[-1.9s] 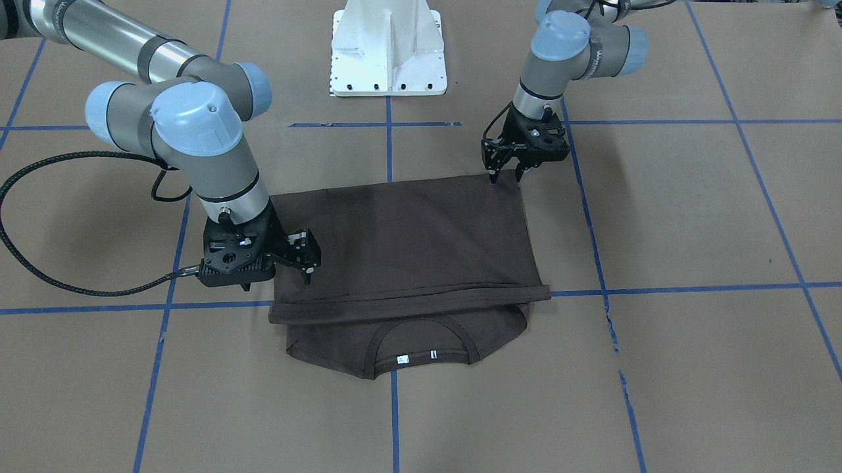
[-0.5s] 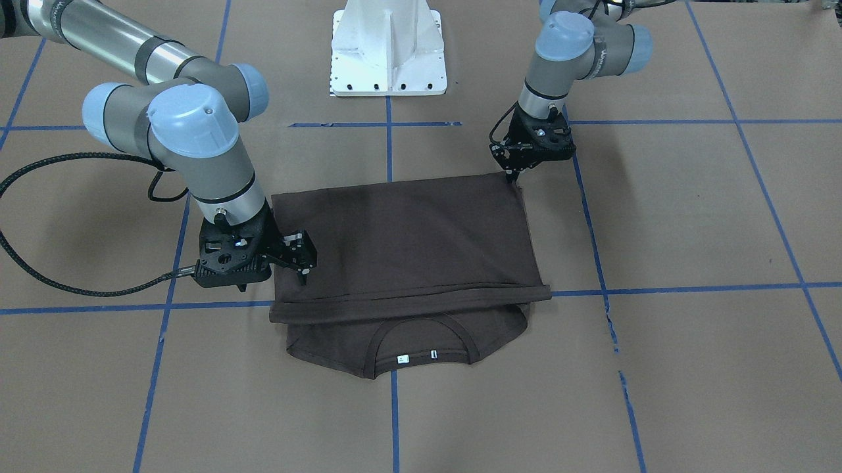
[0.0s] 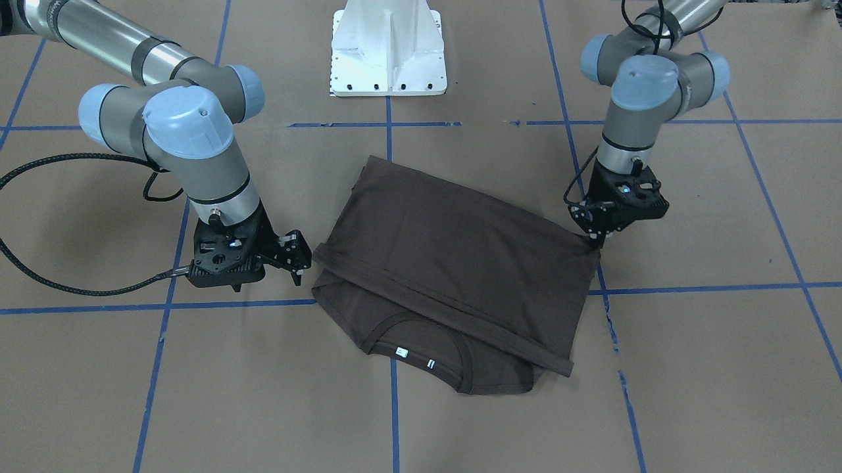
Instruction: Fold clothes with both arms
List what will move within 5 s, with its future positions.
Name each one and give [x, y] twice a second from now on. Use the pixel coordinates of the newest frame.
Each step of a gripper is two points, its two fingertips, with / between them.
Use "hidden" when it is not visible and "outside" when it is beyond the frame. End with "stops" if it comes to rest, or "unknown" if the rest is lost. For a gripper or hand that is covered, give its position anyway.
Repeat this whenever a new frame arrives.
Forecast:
dark brown T-shirt: [457, 277] [488, 310] [502, 322] [514, 332] [524, 340] [524, 340] [524, 340] [524, 340] [523, 340] [516, 338] [499, 329]
robot's left gripper: [594, 244]/[593, 244] [643, 354]/[641, 355] [673, 410]/[667, 411] [662, 357]/[619, 349] [671, 317]/[620, 304] [675, 313]/[624, 300] stops
robot's right gripper: [297, 281]/[242, 287] [297, 280]/[242, 287] [296, 272]/[241, 279] [347, 267]/[295, 269] [403, 288]/[364, 283] [423, 309]/[385, 303] [415, 313]/[383, 307] [414, 309]/[384, 305] [412, 308]/[386, 304] [401, 307]/[400, 307] [377, 289]/[376, 289]

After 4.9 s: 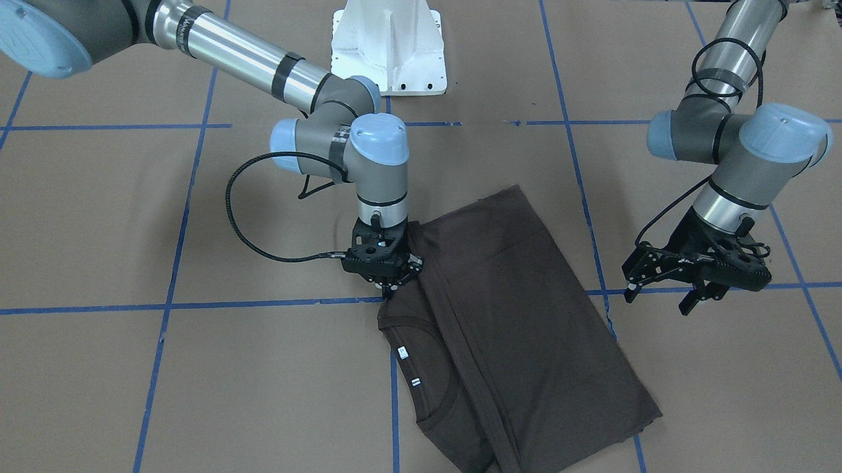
dark brown T-shirt: [510, 336] [440, 293] [376, 253] [373, 251] stops
robot's right gripper: [387, 295]/[386, 295] [336, 225]/[335, 225] [289, 179]/[289, 179] [299, 166]/[278, 168] [325, 141]/[283, 151] [345, 130]/[307, 139] [337, 134]/[317, 139] [336, 134]/[321, 138] [329, 137]/[328, 137] [324, 138]/[323, 138] [297, 139]/[296, 139]

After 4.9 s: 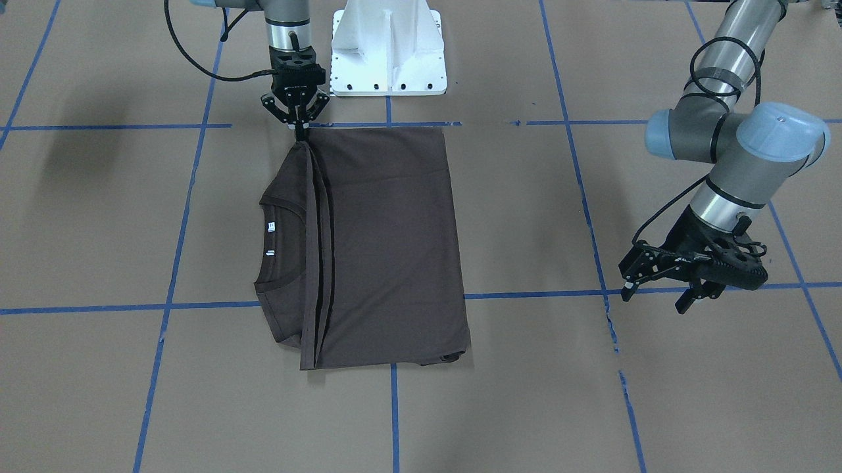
robot's left gripper: [676, 310]/[625, 298] [676, 310]/[625, 298] [676, 308]/[626, 296] [627, 266]/[582, 255] [537, 178]/[502, 171] [475, 143]/[458, 143] [441, 129]/[427, 131] [438, 126]/[424, 128] [434, 124]/[419, 127] [431, 125]/[418, 127] [423, 125]/[422, 125]
robot's right gripper: [301, 140]/[300, 140] [289, 136]/[288, 136] [313, 120]/[286, 122] [335, 94]/[294, 107] [322, 109]/[283, 120] [300, 145]/[263, 148] [291, 159]/[255, 159] stops

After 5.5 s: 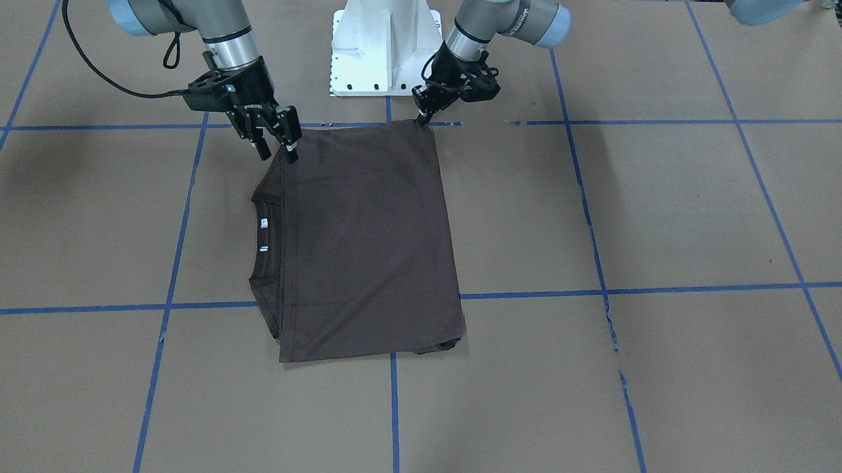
dark brown T-shirt: [360, 242] [360, 242] [360, 242] [360, 242] [360, 242] [360, 242] [360, 242] [363, 234] [365, 224] [368, 213] [375, 200]
robot's left gripper: [421, 124]/[421, 124] [419, 123]/[419, 123] [417, 122]/[417, 122] [417, 122]/[416, 122] [417, 121]/[416, 121] [417, 121]/[416, 121] [416, 120]/[416, 120] [416, 120]/[415, 120] [415, 119]/[415, 119] [421, 78]/[421, 78] [445, 15]/[445, 15]
robot's right gripper: [295, 162]/[267, 158] [300, 157]/[273, 149] [301, 148]/[276, 141] [300, 147]/[280, 141] [298, 150]/[278, 144] [296, 153]/[277, 147] [296, 153]/[279, 148] [295, 150]/[286, 147] [292, 147]/[291, 147] [301, 121]/[299, 121] [298, 55]/[296, 55]

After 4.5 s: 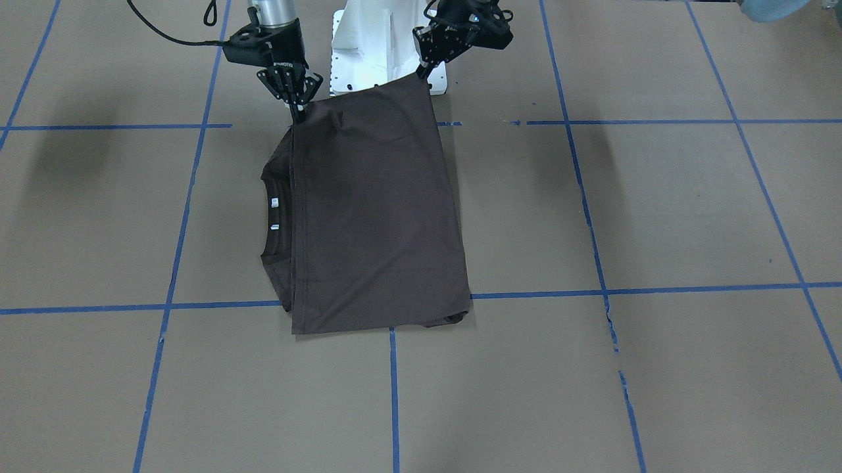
dark brown T-shirt: [368, 213] [375, 200] [381, 187] [388, 175] [389, 197] stops
robot's left gripper: [422, 76]/[421, 76] [446, 15]/[445, 15] [461, 66]/[460, 66] [474, 133]/[473, 133] [475, 193]/[475, 193] [477, 215]/[477, 215] [476, 218]/[475, 219] [483, 219]/[471, 220] [518, 222]/[474, 222] stops
robot's right gripper: [301, 120]/[299, 120] [298, 55]/[296, 55] [319, 99]/[317, 99] [317, 145]/[315, 144] [324, 194]/[322, 193] [327, 216]/[325, 215] [324, 223]/[322, 222] [332, 229]/[309, 222] [366, 207]/[322, 200] [375, 191]/[330, 190] [367, 195]/[324, 196]

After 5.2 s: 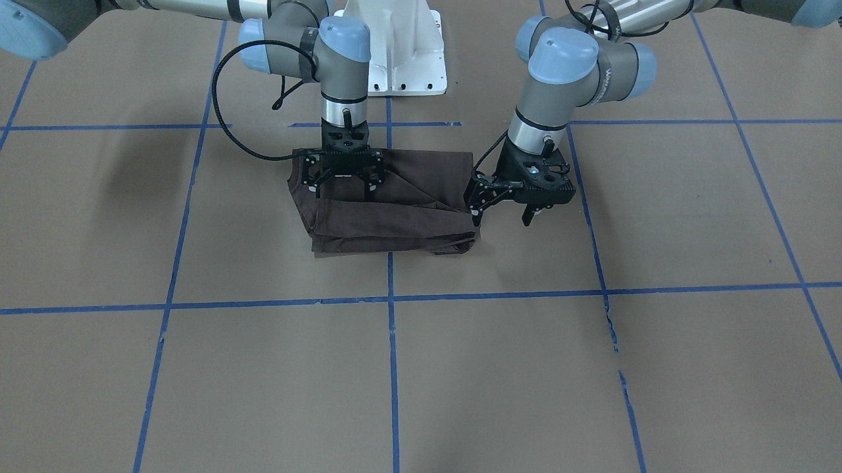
robot's left gripper: [524, 224]/[478, 224] [524, 224]/[478, 224] [523, 222]/[478, 222] [501, 209]/[458, 208] [479, 196]/[438, 194] [480, 205]/[438, 205] [493, 240]/[450, 244] [525, 282]/[479, 285] [555, 276]/[505, 272] stops
robot's right gripper: [364, 201]/[320, 202] [340, 238]/[293, 238] [318, 292]/[266, 290] [325, 292]/[272, 294] [325, 290]/[272, 292] [325, 290]/[272, 291] [323, 290]/[270, 292] [334, 283]/[282, 285] [372, 251]/[325, 250] [364, 237]/[334, 237] [354, 236]/[325, 236]

